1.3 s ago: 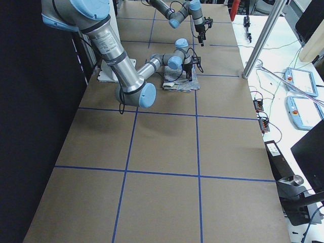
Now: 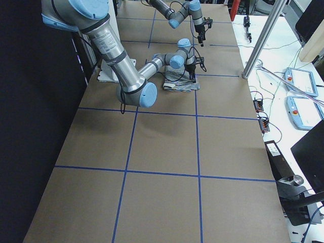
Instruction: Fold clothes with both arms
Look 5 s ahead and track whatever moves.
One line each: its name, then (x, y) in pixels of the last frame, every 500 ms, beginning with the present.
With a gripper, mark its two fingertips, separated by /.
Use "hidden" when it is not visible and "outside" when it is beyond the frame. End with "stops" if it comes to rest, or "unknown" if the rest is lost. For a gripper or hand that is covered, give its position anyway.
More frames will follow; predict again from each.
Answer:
robot's left gripper: (204, 42)/(202, 47) (204, 41)/(202, 46) (201, 29)/(198, 35) (200, 11)/(195, 16) (194, 1)/(191, 6) outside/(186, 3) outside/(184, 2) outside/(184, 1) stops
robot's right gripper: (195, 83)/(195, 83) (198, 77)/(198, 82) (197, 71)/(199, 79) (191, 94)/(196, 105) (181, 128)/(184, 142) (171, 148)/(173, 164) (165, 156)/(166, 173) (164, 158)/(165, 175) stops

